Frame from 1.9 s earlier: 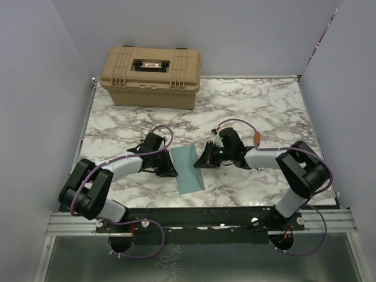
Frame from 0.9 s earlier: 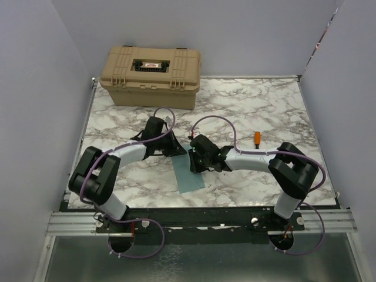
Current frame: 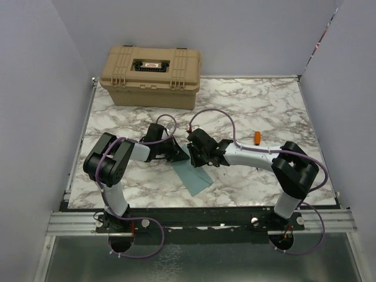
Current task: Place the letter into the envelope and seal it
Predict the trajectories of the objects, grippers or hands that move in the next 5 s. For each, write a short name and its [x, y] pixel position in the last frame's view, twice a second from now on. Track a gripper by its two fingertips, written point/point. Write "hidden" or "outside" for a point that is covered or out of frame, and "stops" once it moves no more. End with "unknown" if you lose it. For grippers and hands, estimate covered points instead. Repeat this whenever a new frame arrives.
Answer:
robot's right gripper: [192, 162]/[195, 161] [189, 161]/[191, 161] [186, 165]/[188, 164] [189, 168]/[190, 168] [189, 170]/[190, 169] [193, 172]/[193, 172] [199, 176]/[199, 176] [196, 171]/[197, 170] [190, 163]/[192, 163] [187, 162]/[188, 162] [190, 169]/[190, 169]

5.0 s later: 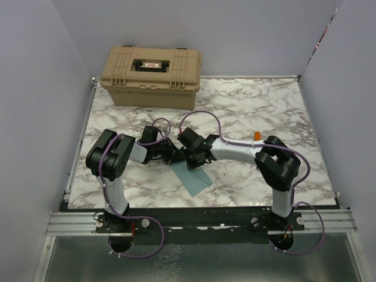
green and white glue stick: hidden hidden hidden hidden hidden [213, 155] hidden hidden [195, 113] [192, 112] [188, 111]
robot's left gripper: [187, 157]/[187, 157] [187, 157]/[187, 157] [187, 157]/[187, 157] [187, 157]/[187, 157] [177, 140]/[189, 132] [149, 137]/[166, 129] [148, 141]/[165, 134] [150, 134]/[167, 128] [172, 117]/[182, 117] [184, 108]/[188, 110] [192, 110]/[192, 110]
robot's right gripper: [190, 169]/[190, 169] [190, 169]/[192, 169] [198, 174]/[200, 173] [210, 181]/[214, 179] [213, 150]/[227, 149] [213, 151]/[224, 148] [214, 155]/[219, 153] [215, 157]/[216, 156] [198, 125]/[199, 124] [189, 118]/[190, 118] [186, 120]/[187, 119]

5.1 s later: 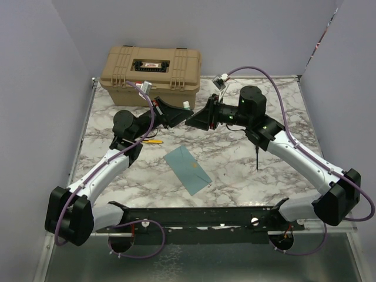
green and white glue stick: [187, 110] [187, 110] [186, 110] [182, 115] [169, 121] [170, 124] [171, 124] [173, 123] [190, 125] [194, 127] [194, 127]
robot's left gripper: [192, 110]/[192, 110] [191, 109]/[192, 109] [193, 113]/[194, 114] [184, 116]/[186, 115] [172, 125]/[175, 124] [172, 127]/[175, 127] [173, 128]/[175, 127] [176, 127]/[178, 127] [194, 128]/[195, 129] [198, 132]/[199, 133] [198, 130]/[199, 131]
robot's right gripper: [186, 122]/[188, 120] [187, 124]/[187, 124] [186, 124]/[186, 124] [200, 124]/[208, 123] [229, 135]/[240, 137] [229, 133]/[236, 134] [230, 136]/[235, 136] [231, 136]/[231, 136] [204, 121]/[205, 121] [200, 121]/[201, 121] [200, 121]/[201, 122]

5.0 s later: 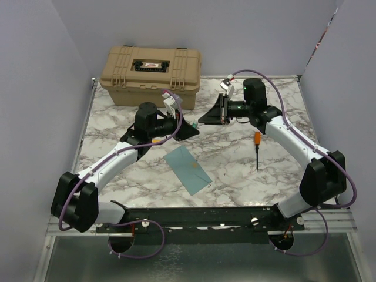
green and white glue stick: [194, 127] [193, 124] [193, 123] [193, 127] [194, 128] [194, 128] [195, 130] [197, 136] [198, 139] [198, 142] [196, 144]
robot's left gripper: [198, 130]/[199, 131] [197, 128]/[198, 129] [196, 128]/[198, 130] [197, 131]/[198, 132] [197, 132]/[198, 133] [197, 133]/[198, 134] [198, 134]/[199, 135] [199, 139]/[200, 140] [200, 143]/[201, 145] [199, 145]/[200, 147] [197, 147]/[197, 149]
robot's right gripper: [200, 121]/[201, 122] [201, 119]/[201, 119] [200, 117]/[200, 117] [200, 118]/[200, 119] [200, 120]/[201, 120] [200, 121]/[200, 121] [199, 122]/[200, 122] [201, 127]/[202, 127] [203, 132]/[204, 132] [202, 136]/[202, 136] [200, 141]/[201, 142]

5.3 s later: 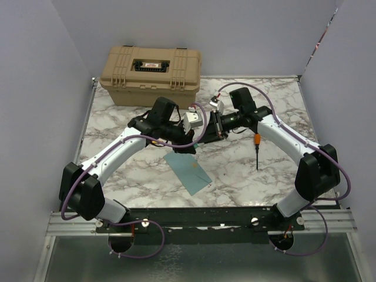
green and white glue stick: [195, 146] [195, 146] [194, 143] hidden hidden hidden hidden [175, 125] stops
robot's left gripper: [196, 149]/[197, 151] [196, 150]/[197, 152] [196, 148]/[196, 150] [191, 144]/[193, 146] [175, 135]/[178, 135] [167, 130]/[169, 128] [165, 130]/[170, 126] [163, 128]/[174, 122] [144, 121]/[163, 115] [82, 128]/[106, 113] unknown
robot's right gripper: [199, 143]/[199, 143] [198, 144]/[199, 144] [197, 142]/[197, 142] [200, 111]/[209, 115] [214, 120]/[226, 125] [220, 136]/[232, 139] [220, 142]/[234, 144] [218, 147]/[230, 149] [223, 139]/[236, 142] [252, 117]/[274, 124] unknown

